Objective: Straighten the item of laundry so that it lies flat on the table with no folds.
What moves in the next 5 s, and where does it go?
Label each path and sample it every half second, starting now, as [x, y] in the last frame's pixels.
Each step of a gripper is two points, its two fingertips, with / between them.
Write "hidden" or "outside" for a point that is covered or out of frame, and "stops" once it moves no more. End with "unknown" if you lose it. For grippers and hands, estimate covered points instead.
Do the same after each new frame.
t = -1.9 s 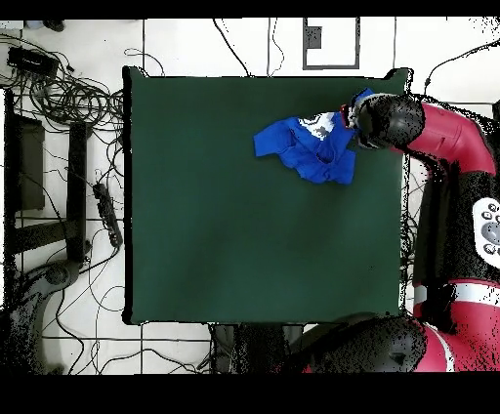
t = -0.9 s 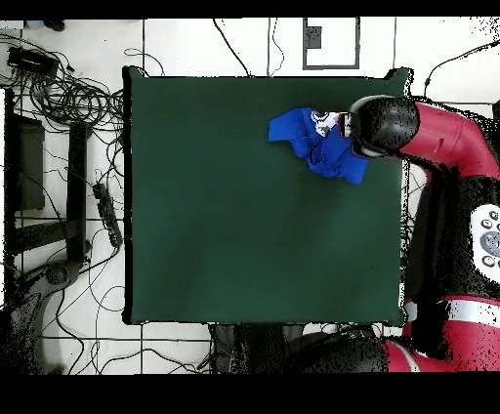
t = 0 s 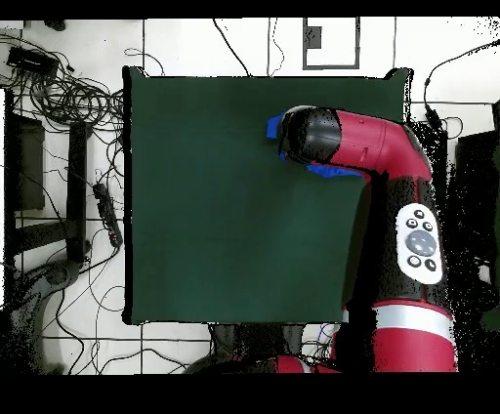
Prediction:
blue T-shirt: [314, 142] [303, 143] [280, 147] [250, 153] [237, 157] stops
gripper: [313, 127]/[313, 127] [297, 129]/[297, 129] [262, 134]/[262, 134] [221, 141]/[221, 141] [215, 144]/[215, 144] [218, 142]/[230, 154] [239, 139]/[250, 152] [347, 116]/[356, 130] [406, 124]/[417, 137] [386, 119]/[398, 130] [372, 112]/[384, 123]

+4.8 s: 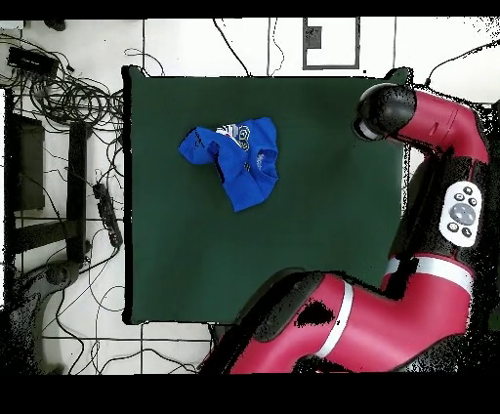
gripper: [376, 114]/[387, 125] [364, 106]/[376, 117] [357, 96]/[369, 108] [348, 85]/[360, 97] [337, 90]/[351, 99] [320, 86]/[335, 94] [283, 78]/[299, 85] [255, 87]/[270, 92] [251, 86]/[267, 91] [262, 79]/[278, 85] [268, 74]/[284, 81]

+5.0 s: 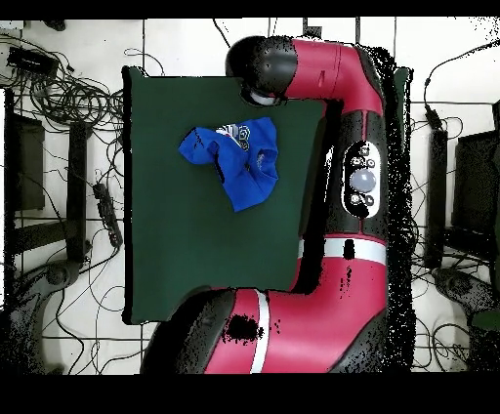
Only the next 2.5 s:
gripper: [268, 74]/[284, 81] [265, 80]/[282, 86] [264, 81]/[280, 88] [263, 83]/[279, 89] [260, 100]/[275, 105] [260, 106]/[274, 111]

